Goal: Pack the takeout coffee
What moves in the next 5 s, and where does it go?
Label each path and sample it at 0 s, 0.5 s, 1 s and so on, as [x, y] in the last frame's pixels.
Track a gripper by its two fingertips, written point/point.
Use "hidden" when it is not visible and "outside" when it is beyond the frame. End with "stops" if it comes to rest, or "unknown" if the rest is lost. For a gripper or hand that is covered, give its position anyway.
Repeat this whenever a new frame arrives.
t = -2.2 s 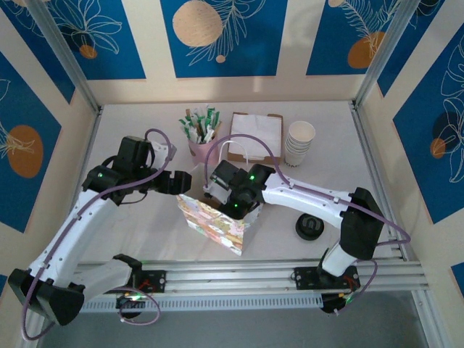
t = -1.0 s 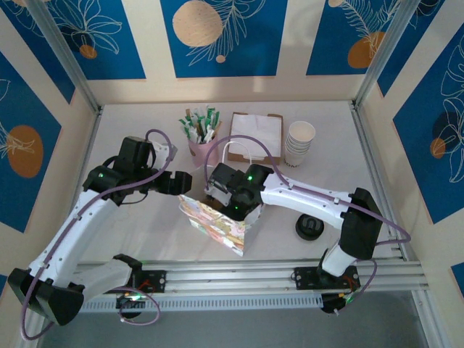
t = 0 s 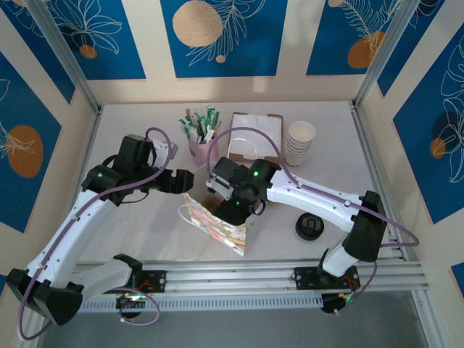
robot's left gripper: [173, 176]/[193, 180] [174, 176]/[194, 180] [174, 176]/[194, 180] [174, 176]/[194, 180] [174, 175]/[194, 179] [175, 175]/[195, 179] [174, 170]/[197, 175] [157, 151]/[180, 154] [162, 125]/[169, 125] [163, 138]/[168, 137] [171, 126]/[176, 124]
robot's right gripper: [223, 222]/[240, 200] [221, 214]/[241, 194] [220, 207]/[242, 188] [223, 195]/[243, 180] [228, 192]/[245, 179] [231, 190]/[249, 176] [245, 176]/[263, 158] [271, 144]/[295, 133] [282, 160]/[301, 156] [282, 172]/[300, 166] [282, 170]/[302, 164]

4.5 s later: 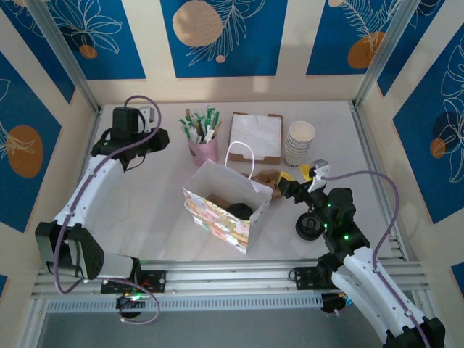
robot's left gripper: [163, 138]/[168, 137] [170, 126]/[176, 124] [177, 126]/[182, 125] [180, 126]/[182, 126] [178, 124]/[178, 124] [174, 114]/[174, 114] [170, 115]/[172, 114] [167, 118]/[168, 118] [165, 119]/[169, 118] [173, 122]/[178, 121] [178, 121]/[184, 121]

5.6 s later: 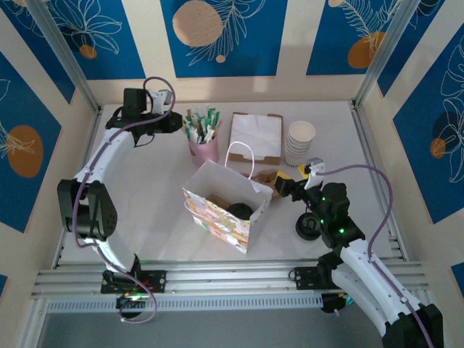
white wrapped straw: [193, 136] [193, 136] [189, 130] [186, 123] [175, 120] [163, 118] [157, 118] [176, 127] [183, 139] [187, 143] [196, 148]
robot's left gripper: [181, 121]/[184, 121] [181, 122]/[184, 122] [181, 122]/[181, 122] [173, 111]/[173, 111] [149, 96]/[150, 96] [133, 104]/[133, 104] [142, 120]/[142, 120] [149, 128]/[149, 128] [155, 138]/[155, 138] [157, 141]/[157, 142] [147, 134]/[158, 145]
robot's right gripper: [279, 172]/[299, 166] [279, 172]/[299, 166] [279, 172]/[299, 166] [279, 172]/[299, 166] [280, 172]/[300, 166] [281, 171]/[301, 165] [280, 152]/[301, 140] [225, 156]/[239, 128] [184, 155]/[191, 124] [170, 146]/[173, 134] [174, 147]/[174, 145]

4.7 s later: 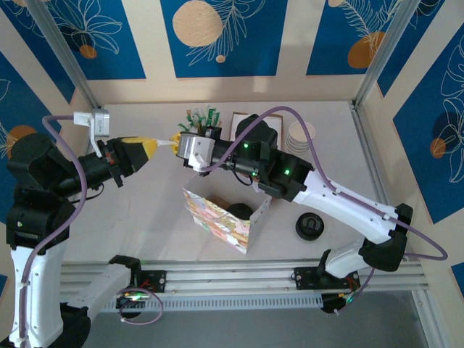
white wrapped straw: [188, 144] [202, 151] [218, 161] [215, 169] [215, 190] [217, 192] stops
robot's left gripper: [157, 141]/[157, 141] [134, 135]/[149, 148] [141, 155]/[158, 158] [147, 170]/[165, 169] [148, 171]/[166, 170] [150, 173]/[168, 171] [152, 173]/[169, 170] stops
robot's right gripper: [171, 143]/[171, 141] [187, 149]/[188, 147] [203, 150]/[204, 149] [200, 159]/[202, 155] [202, 160]/[206, 154] [253, 102]/[260, 99] [259, 98]/[265, 98] [251, 110]/[257, 111] [250, 118]/[259, 119] [246, 123]/[259, 124] [245, 131]/[259, 130]

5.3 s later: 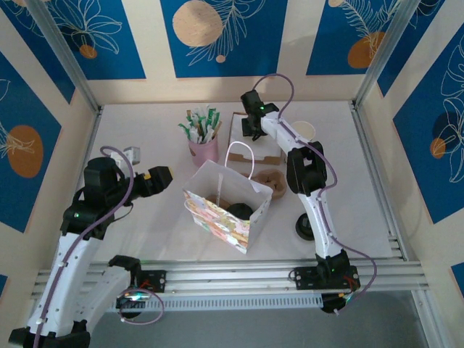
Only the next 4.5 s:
white paper napkin: [256, 136] [256, 131] [257, 110] [252, 96] [232, 120] [219, 150] [213, 171] [211, 179] [209, 188] [209, 191]
robot's right gripper: [248, 131]/[258, 130] [253, 130]/[253, 130] [255, 101]/[256, 101] [268, 79]/[268, 79] [243, 112]/[243, 112] [216, 151]/[216, 151] [222, 162]/[223, 162] [220, 175]/[221, 174] [219, 187]/[219, 187] [215, 188]/[222, 182]

